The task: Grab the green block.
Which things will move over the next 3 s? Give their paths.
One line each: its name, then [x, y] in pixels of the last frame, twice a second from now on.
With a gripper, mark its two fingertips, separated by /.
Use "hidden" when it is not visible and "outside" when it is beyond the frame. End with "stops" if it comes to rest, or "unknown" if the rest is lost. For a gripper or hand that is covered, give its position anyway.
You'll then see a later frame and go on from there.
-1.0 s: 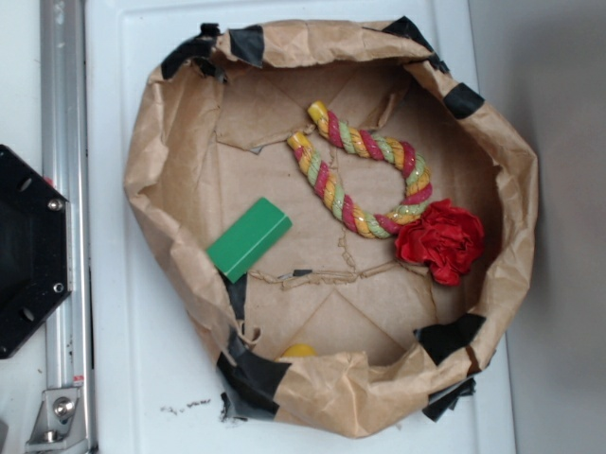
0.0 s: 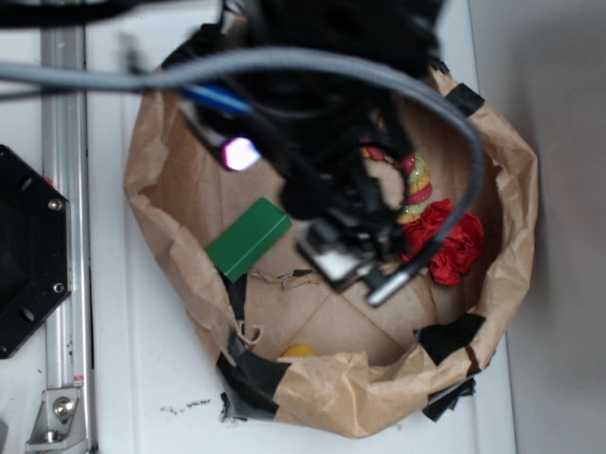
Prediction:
green block: [249, 239] [249, 239] [249, 239] [245, 236] [244, 223] [246, 201] hidden
black robot gripper: [239, 156]/[320, 252] [218, 184]/[284, 269] [212, 223]/[258, 289] [219, 224]/[262, 263] [224, 213]/[266, 236] [225, 180]/[274, 206] [225, 151]/[282, 182]

